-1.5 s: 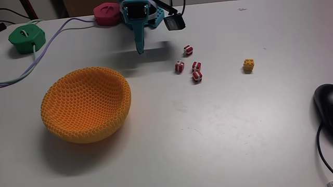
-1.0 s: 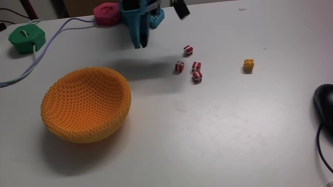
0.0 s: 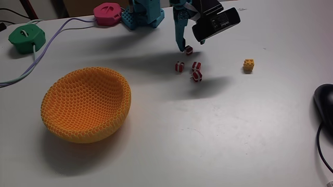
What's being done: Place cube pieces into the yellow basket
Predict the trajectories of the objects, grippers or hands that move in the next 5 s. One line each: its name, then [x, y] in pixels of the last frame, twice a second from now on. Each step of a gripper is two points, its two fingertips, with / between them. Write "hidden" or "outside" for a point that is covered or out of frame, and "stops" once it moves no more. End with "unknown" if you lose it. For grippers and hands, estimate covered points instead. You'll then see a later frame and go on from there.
red and white cube: [188, 50] [167, 49] [145, 49] [74, 116] [85, 117] [90, 116] [91, 115] [91, 115] [92, 114] [92, 111] [93, 109]
red and white cube: [180, 66] [180, 66] [180, 66] [180, 66] [180, 66] [180, 66] [180, 66] [181, 63] [85, 94] [89, 120] [91, 116]
teal robot gripper: [182, 51]/[202, 44] [161, 53]/[177, 48] [139, 54]/[152, 51] [77, 68]/[109, 70] [152, 61]/[177, 56] [179, 63]/[199, 55] [175, 70]/[190, 64] [177, 69]/[186, 64] [69, 68]/[96, 70] [110, 74]/[137, 73] [166, 77]/[187, 71]

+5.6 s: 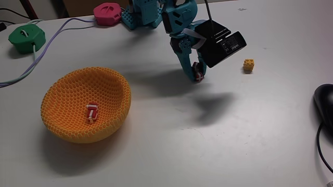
red and white cube: [199, 76] [112, 75] [91, 88] [87, 105] [86, 109] [86, 109] [86, 109] [85, 109] [85, 109] [82, 111] [82, 111]
red and white cube: [196, 66] [196, 66] [196, 66] [196, 66] [196, 66] [196, 66] [197, 66] [160, 79] [124, 92] [103, 105] [98, 112]
teal robot gripper: [194, 81]/[203, 75] [105, 78]/[119, 75] [133, 68]/[147, 63] [189, 57]/[203, 49] [191, 64]/[205, 56] [187, 71]/[199, 63] [193, 71]/[202, 65] [149, 71]/[166, 67] [106, 71]/[129, 68] [138, 71]/[152, 67] [208, 59]/[213, 55]

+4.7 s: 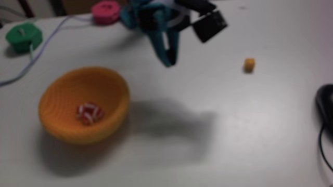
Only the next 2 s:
teal robot gripper: [168, 66]/[173, 64] [235, 55]/[239, 49] [239, 60]/[244, 54] [243, 66]/[248, 59] [246, 69]/[251, 61]

